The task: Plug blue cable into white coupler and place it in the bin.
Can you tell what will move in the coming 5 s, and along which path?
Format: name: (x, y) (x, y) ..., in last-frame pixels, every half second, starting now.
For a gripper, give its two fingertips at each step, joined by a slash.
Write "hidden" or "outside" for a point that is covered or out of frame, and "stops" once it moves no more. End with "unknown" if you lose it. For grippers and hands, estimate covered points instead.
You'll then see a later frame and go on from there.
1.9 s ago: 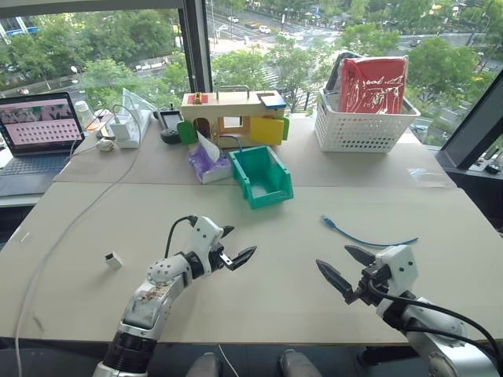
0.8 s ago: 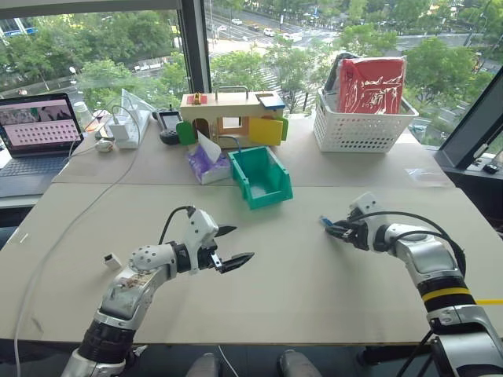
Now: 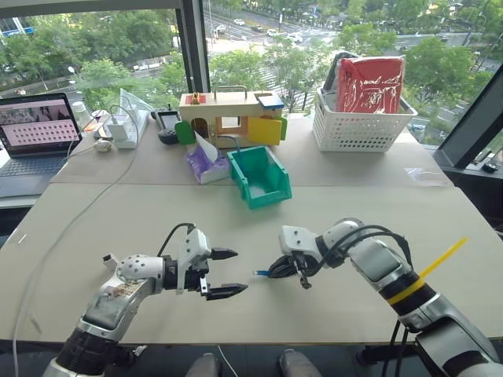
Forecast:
blue network cable: (297, 262) (297, 262) (297, 262) (305, 255) (312, 240) (315, 238) (315, 238) (315, 237) (322, 232) (357, 181) (293, 162)
left gripper: (238, 254)/(248, 286) (251, 257)/(257, 291) (259, 263)/(261, 284) (268, 263)/(270, 270) (282, 250)/(283, 256) (286, 249)/(287, 255) (287, 249)/(288, 255) (287, 248)/(289, 254) (279, 247)/(285, 265) (226, 218)/(244, 245) (81, 190)/(122, 203)
right gripper: (269, 269)/(267, 276) (270, 246)/(269, 273) (289, 229)/(280, 255) (301, 236)/(288, 257) (308, 241)/(298, 245) (295, 244)/(288, 244) (292, 245)/(286, 245) (294, 245)/(289, 246) (303, 240)/(298, 241) (327, 192)/(323, 194) (271, 178)/(267, 181)

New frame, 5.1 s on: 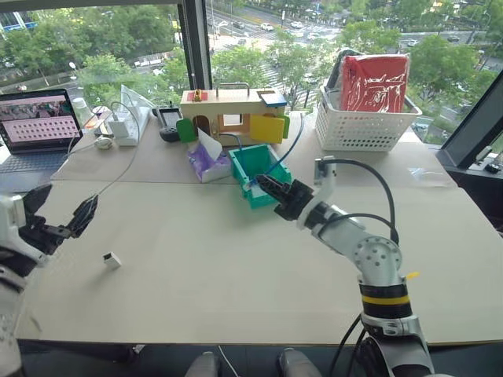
blue network cable: (280, 159) (260, 170) (273, 170) (281, 166) (317, 173) (354, 206) (352, 221) (345, 225) (348, 226) (344, 230) (343, 232)
white coupler: (113, 261) (105, 265) (107, 264) (108, 265) (211, 214) (290, 251) (297, 248) (296, 253) stops
left gripper: (52, 185)/(97, 195) (58, 271)/(106, 258) (89, 261)/(126, 251) (105, 257)/(126, 251) (219, 209)/(226, 214) (298, 251)/(302, 263) (303, 248)/(307, 259) (303, 254)/(307, 266) stops
right gripper: (260, 175)/(256, 178) (241, 190)/(237, 193) (251, 185)/(248, 188) (259, 191)/(255, 193) (289, 197)/(284, 200) (321, 231)/(315, 232) (321, 236)/(315, 238) (317, 240)/(311, 241) (319, 240)/(314, 241) (316, 243)/(311, 245) (317, 246)/(312, 247)

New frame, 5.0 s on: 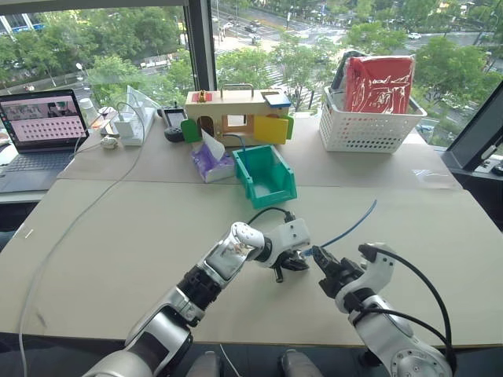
blue network cable: (343, 232) (340, 228) (337, 227) (332, 223) (324, 224) (321, 227) (324, 217) (330, 198) (321, 183) (289, 180) (267, 181)
white coupler: (298, 254) (295, 255) (294, 255) (292, 255) (292, 256) (290, 259) (291, 251) (293, 236) (291, 214) (272, 199) (261, 185)
left gripper: (304, 255)/(309, 267) (299, 256)/(304, 268) (299, 256)/(304, 269) (297, 256)/(303, 269) (297, 256)/(303, 269) (296, 259)/(302, 272) (289, 258)/(297, 275) (279, 255)/(290, 279) (256, 241)/(271, 264) (236, 221)/(255, 243) (218, 203)/(240, 225)
right gripper: (317, 246)/(312, 247) (315, 246)/(310, 247) (313, 245)/(307, 247) (310, 244)/(304, 246) (304, 243)/(299, 246) (303, 248)/(298, 250) (304, 238)/(299, 241) (308, 220)/(303, 223) (306, 186)/(300, 188) (288, 152)/(280, 154) (286, 129)/(274, 130)

